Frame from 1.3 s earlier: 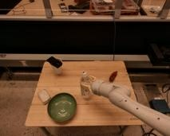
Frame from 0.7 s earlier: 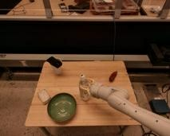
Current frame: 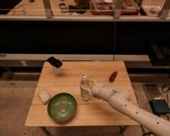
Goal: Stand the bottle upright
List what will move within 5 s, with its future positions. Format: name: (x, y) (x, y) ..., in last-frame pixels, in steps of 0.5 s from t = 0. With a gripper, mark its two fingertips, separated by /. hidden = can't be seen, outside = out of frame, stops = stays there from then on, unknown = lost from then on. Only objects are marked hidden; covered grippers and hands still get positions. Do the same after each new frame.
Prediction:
clear plastic bottle: (86, 89) (85, 89) (85, 90) (84, 91) (85, 92) (84, 93) (83, 94) (83, 95) (84, 95) stops
robot's right gripper: (85, 83)/(82, 86) (85, 83)/(82, 87) (86, 83)/(80, 90) (90, 80)/(79, 94) (91, 80)/(79, 93) (87, 80)/(76, 95) (77, 81)/(70, 100) (76, 81)/(70, 101) (78, 82)/(72, 100) (80, 81)/(73, 98) (80, 79)/(73, 97)

